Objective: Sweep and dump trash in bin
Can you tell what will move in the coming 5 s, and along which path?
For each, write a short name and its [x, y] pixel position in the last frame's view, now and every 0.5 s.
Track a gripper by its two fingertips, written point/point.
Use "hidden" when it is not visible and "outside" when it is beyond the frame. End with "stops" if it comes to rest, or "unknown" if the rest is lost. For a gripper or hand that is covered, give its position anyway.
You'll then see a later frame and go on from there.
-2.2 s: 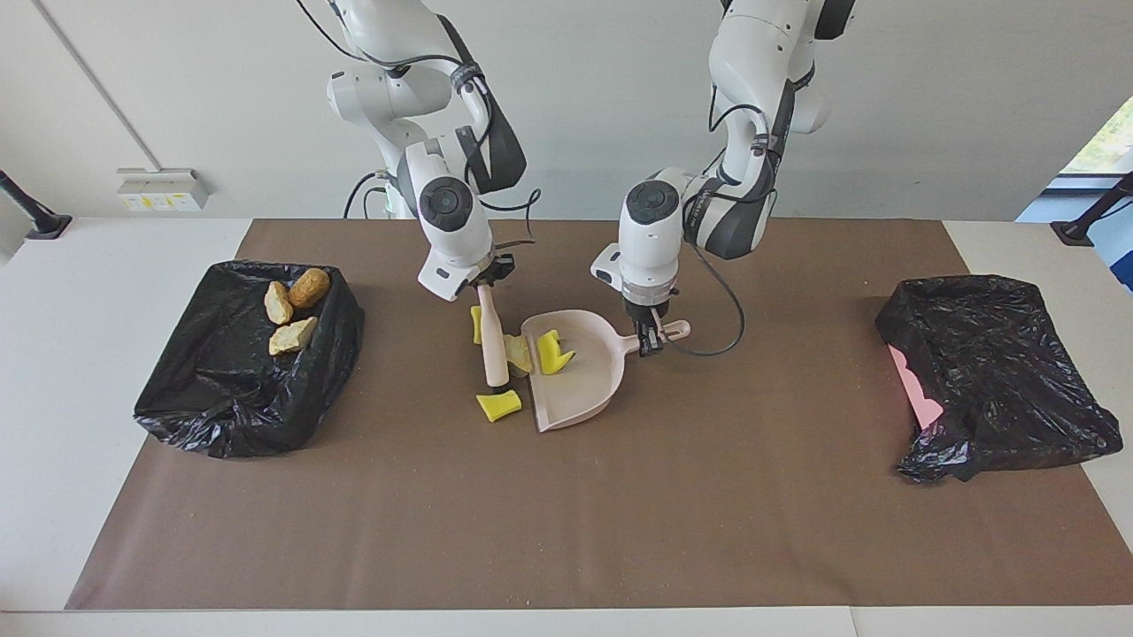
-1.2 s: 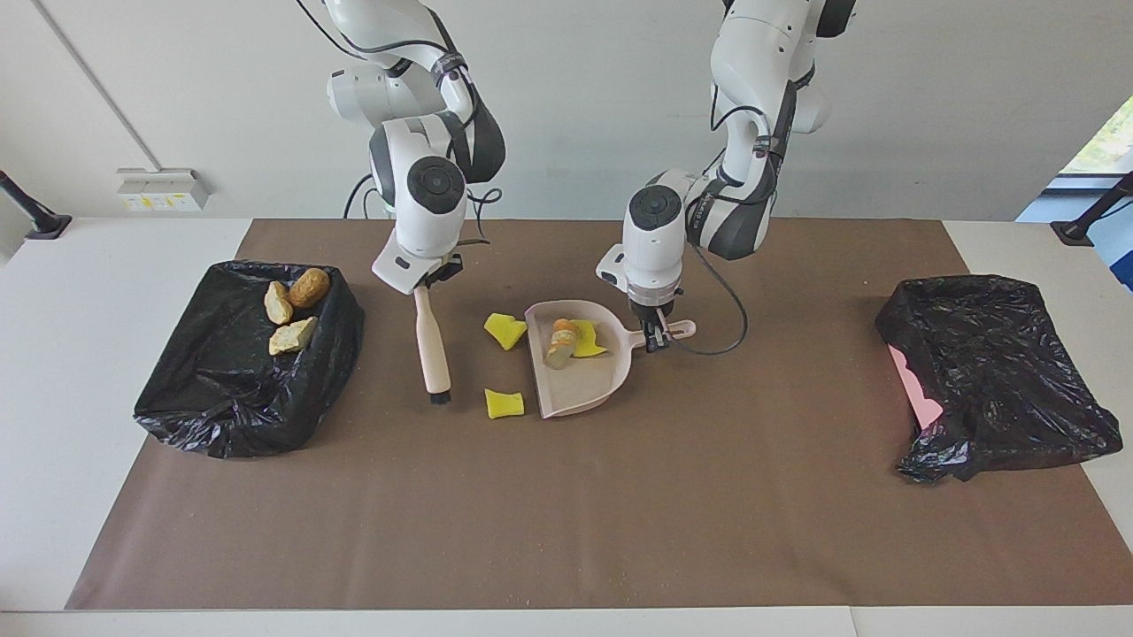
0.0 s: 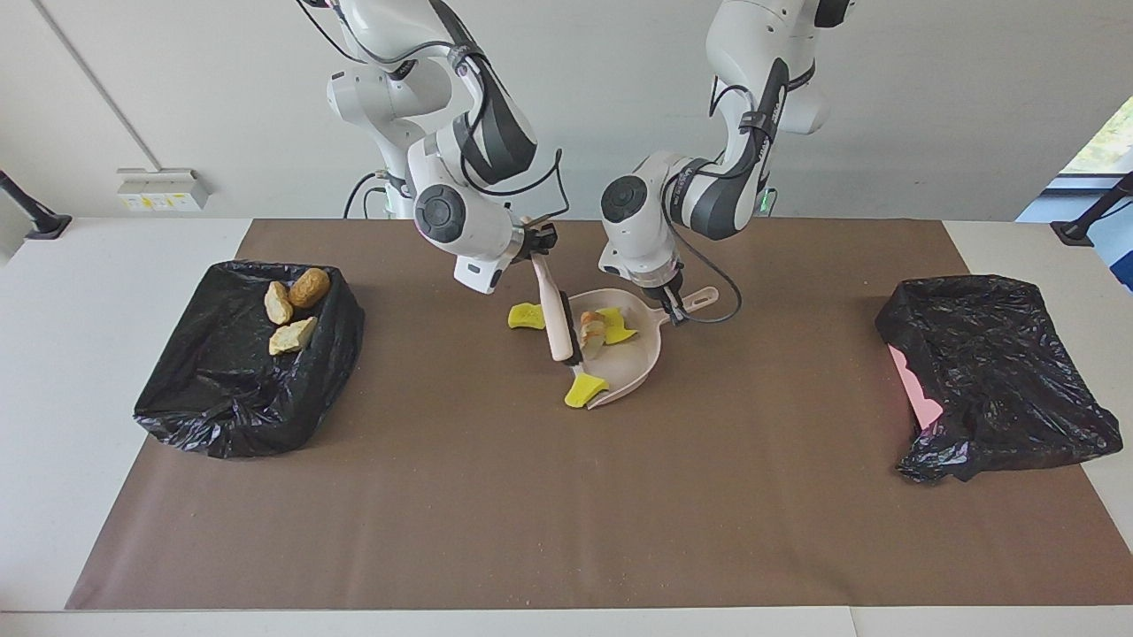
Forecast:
pink hand brush: [554, 308] [484, 290] [485, 286] [535, 284] [546, 289] [523, 315] [527, 331] [551, 320] [557, 310] [550, 309] [539, 311]
pink dustpan: [612, 343] [612, 343] [614, 336] [613, 324] [611, 318] [611, 318] [611, 318] [611, 319] [615, 321] [622, 325] [625, 327]
yellow sponge piece: [614, 327] [614, 327] [615, 320] [622, 312] [624, 311] [621, 311] [621, 311] [622, 311] [629, 310] [637, 314] [639, 317]
yellow sponge piece: [584, 389] [582, 391] [585, 382] [583, 370] [579, 364] [579, 363] [584, 359] [595, 352] [607, 342] stops
yellow sponge piece: [528, 317] [528, 317] [535, 315] [564, 309] [567, 309] [550, 311] [552, 305] [560, 294] [570, 291] [568, 299] [565, 304]
bread piece: [591, 334] [591, 334] [593, 327] [602, 319] [593, 319] [581, 321] [584, 321] [588, 318] [601, 312] [608, 315] [610, 317]
robot's left gripper: [673, 312]/[680, 324] [672, 315]/[678, 326] [675, 308]/[681, 320] [672, 294]/[678, 305] [668, 288]/[674, 300] [668, 289]/[674, 300] [668, 290]/[674, 301] [668, 291]/[674, 302] [674, 295]/[680, 306] [683, 300]/[688, 312] [688, 306]/[693, 318]
robot's right gripper: [531, 255]/[543, 250] [442, 239]/[454, 236] [460, 232]/[472, 230] [535, 235]/[545, 232] [531, 237]/[543, 233] [488, 262]/[499, 257] [492, 297]/[504, 293] [522, 270]/[532, 264] [528, 260]/[538, 254] [523, 262]/[534, 257] [515, 263]/[526, 259]

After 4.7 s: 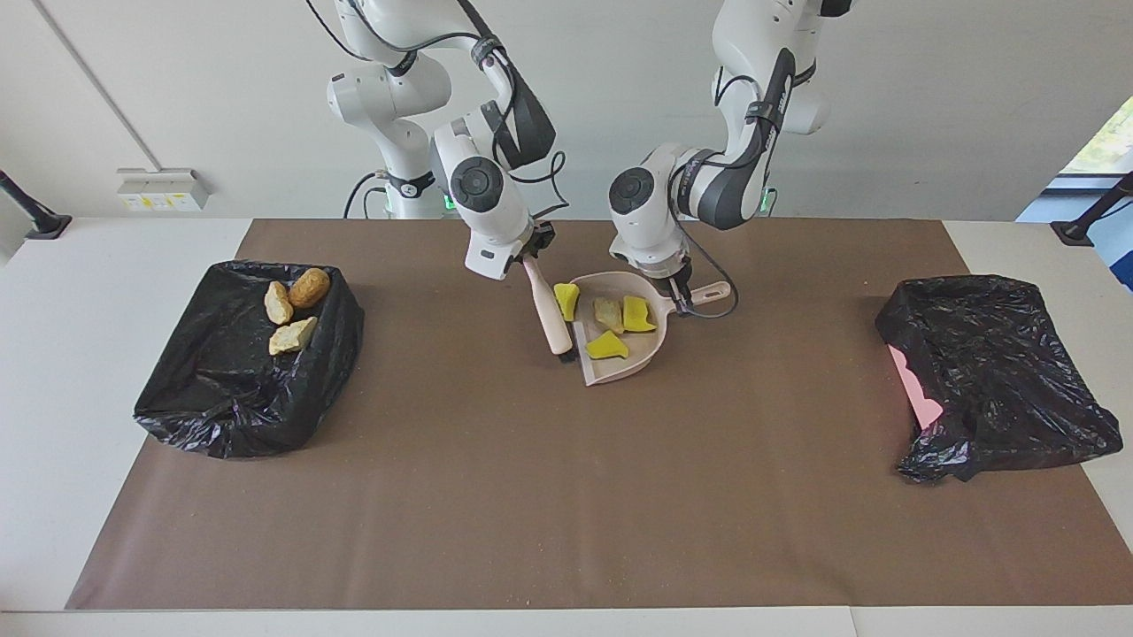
pink hand brush: [549, 308] [531, 313] [550, 296] [559, 290] [537, 277] [531, 266] [556, 268] stops
pink dustpan: [623, 326] [627, 327] [618, 315] [620, 312] [644, 324] [699, 337] [840, 333] [1005, 305] [1066, 311] [1067, 321] [1077, 315]
yellow sponge piece: [637, 315] [641, 318] [632, 308] [634, 305] [659, 317] [714, 327] [851, 318] [1015, 291] [1083, 299] [1062, 316] [1038, 329]
yellow sponge piece: [607, 347] [609, 350] [602, 335] [605, 331] [632, 346] [691, 362] [843, 357] [1014, 329] [1078, 340] [1065, 358] [1049, 380]
yellow sponge piece: [566, 301] [565, 306] [572, 287] [579, 283] [599, 297] [646, 310] [776, 306] [932, 278] [996, 289] [980, 311] [976, 318]
bread piece: [609, 315] [611, 318] [604, 305] [607, 301] [632, 315] [684, 328] [821, 322] [982, 295] [1046, 303] [1024, 325] [1010, 341]
robot's left gripper: [685, 302]/[689, 314] [688, 307]/[692, 319] [679, 296]/[683, 307] [680, 293]/[684, 305] [705, 305]/[710, 317] [748, 314]/[755, 326] [890, 299]/[903, 311] [1069, 262]/[1087, 274] outside outside outside
robot's right gripper: [522, 260]/[534, 255] [504, 266]/[515, 262] [528, 245]/[539, 241] [541, 239]/[552, 235] [516, 227]/[528, 224] [530, 217]/[542, 217] [553, 229]/[564, 229] [552, 232]/[573, 232] [523, 260]/[570, 260] [459, 256]/[513, 258] [385, 228]/[446, 230]

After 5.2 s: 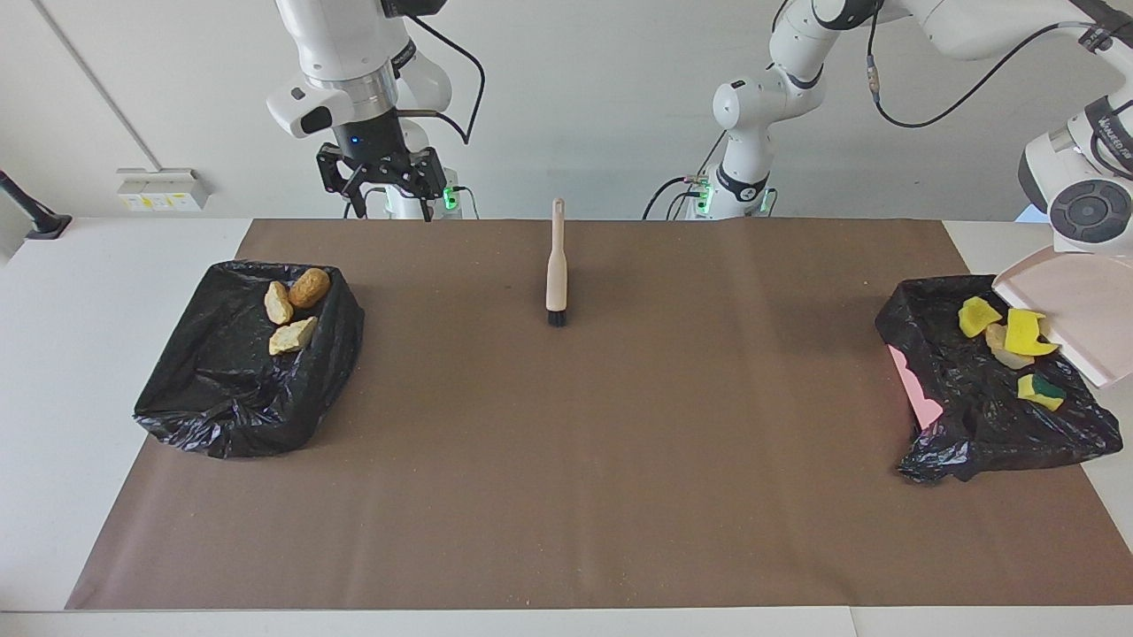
pink dustpan: [1083, 308] [1080, 296] [1011, 342] [895, 362] [777, 377] [671, 405] [598, 421] [569, 424] [562, 420] stops
robot's left gripper: outside outside [1056, 262]/[1080, 268] [909, 295]/[929, 300] [787, 310]/[805, 314] [669, 347]/[686, 349] [598, 355]/[615, 358] [564, 363]/[576, 363] [547, 357]/[569, 358] [561, 346]/[612, 346] [711, 309]/[773, 310]
robot's right gripper: [363, 214]/[425, 218] [258, 176]/[324, 178] [264, 194]/[327, 195] [243, 195]/[305, 198] stops

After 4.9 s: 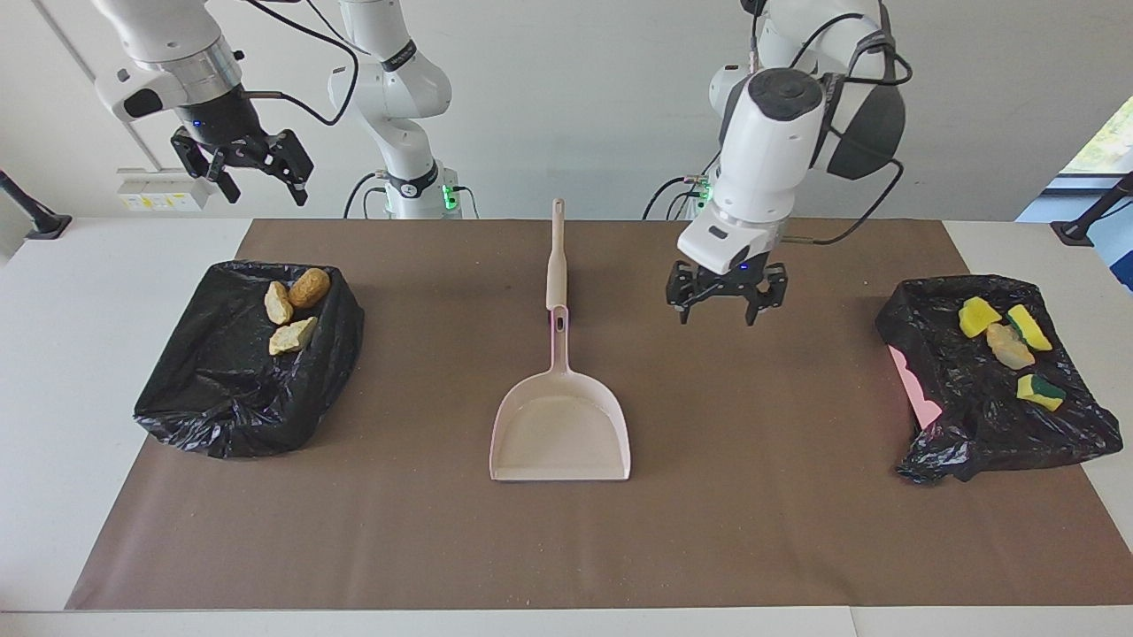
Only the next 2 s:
robot's left gripper: [687, 319]/[747, 321] [828, 235]/[896, 236] [869, 210]/[934, 212] stops

